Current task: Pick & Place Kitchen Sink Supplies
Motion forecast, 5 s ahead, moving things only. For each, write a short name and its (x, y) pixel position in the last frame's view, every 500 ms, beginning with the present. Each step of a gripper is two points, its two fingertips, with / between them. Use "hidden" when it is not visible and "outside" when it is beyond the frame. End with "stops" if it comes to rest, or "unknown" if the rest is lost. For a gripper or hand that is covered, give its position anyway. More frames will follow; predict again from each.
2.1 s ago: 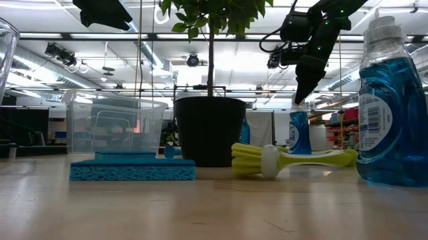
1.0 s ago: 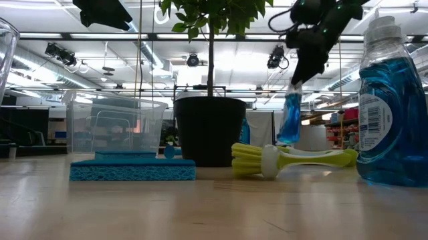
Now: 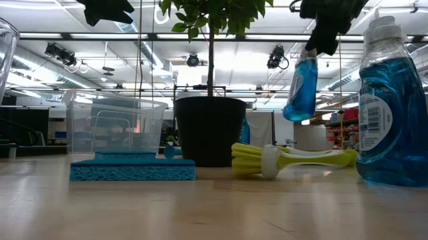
blue dish soap bottle: (302, 85) (296, 52) hidden hidden hidden hidden hidden hidden hidden hidden hidden
robot's left gripper: (133, 22)/(133, 12) (136, 4)/outside outside outside outside outside outside outside outside outside outside
robot's right gripper: (307, 50)/(306, 56) (310, 1)/(306, 14) outside outside outside outside outside outside outside outside outside

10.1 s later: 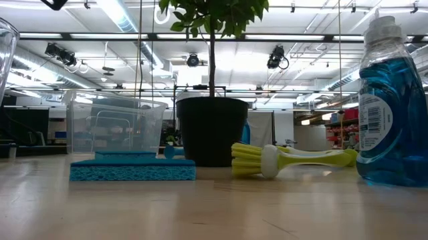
robot's right gripper: outside outside outside (290, 16)/(290, 16) (283, 10)/(283, 10) (279, 8)/(279, 8) (278, 8)/(278, 8) (278, 10)/(278, 10) (277, 12)/(277, 12) stops

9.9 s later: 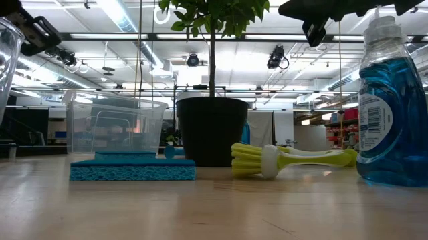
robot's left gripper: outside outside (58, 39)/(57, 38) (115, 48)/(115, 48) (136, 49)/(136, 49) (149, 46)/(149, 46) (165, 58)/(165, 57) (166, 63)/(167, 62) stops
robot's right gripper: (280, 12)/(280, 13) (280, 13)/(280, 13) (280, 13)/(280, 13) (277, 21)/(277, 21) (273, 39)/(273, 39) (274, 54)/(274, 54) (276, 66)/(276, 66) (271, 82)/(272, 83) (258, 81)/(262, 84) (244, 79)/(252, 86) (243, 85)/(250, 90)

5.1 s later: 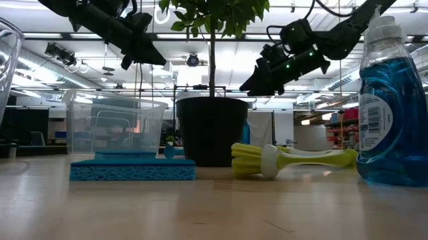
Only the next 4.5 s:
robot's right gripper: (240, 90)/(247, 95) (230, 97)/(239, 102) (239, 113)/(247, 116) (243, 119)/(250, 120) (246, 120)/(253, 121) (237, 109)/(244, 111) (240, 113)/(247, 115) (234, 124)/(242, 126) (236, 125)/(241, 127) (236, 121)/(239, 122)

